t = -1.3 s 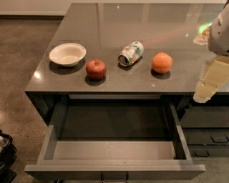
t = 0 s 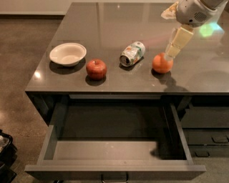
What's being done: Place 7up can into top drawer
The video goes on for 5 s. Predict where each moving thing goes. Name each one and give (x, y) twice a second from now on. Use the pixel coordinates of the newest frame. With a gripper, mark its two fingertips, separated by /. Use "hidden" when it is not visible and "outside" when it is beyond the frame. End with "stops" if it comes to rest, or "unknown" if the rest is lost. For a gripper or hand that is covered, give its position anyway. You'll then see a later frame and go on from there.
7up can: (132, 54) (131, 54) (130, 53) (130, 53) (130, 53) (130, 53) (130, 53) (128, 52) (124, 53) (123, 53) (122, 49)
robot gripper: (168, 58)/(163, 15) (159, 53)/(155, 11) (151, 47)/(148, 6) (146, 52)/(146, 15) (141, 55)/(141, 21) (135, 59)/(135, 28) (134, 64)/(133, 36) (131, 62)/(131, 40) (128, 59)/(130, 42) (128, 59)/(130, 42) (129, 54)/(130, 39)

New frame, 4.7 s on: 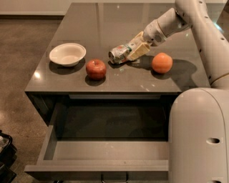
7up can: (122, 53) (125, 47) (133, 43) (138, 42) (137, 62) (137, 90) (133, 114) (133, 118) (132, 122) (133, 127) (133, 127)
robot gripper: (128, 58)/(130, 43) (132, 52)/(133, 36) (141, 49)/(143, 32) (146, 51)/(150, 30) (144, 73)/(151, 52) (142, 101)/(151, 82) (137, 123)/(147, 108) (137, 127)/(146, 113) (136, 130)/(146, 119) (136, 134)/(147, 126) (136, 134)/(147, 126)

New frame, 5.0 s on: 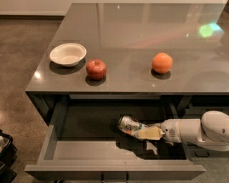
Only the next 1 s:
robot gripper: (136, 134)/(147, 126) (135, 134)/(148, 125) (134, 136)/(151, 124)

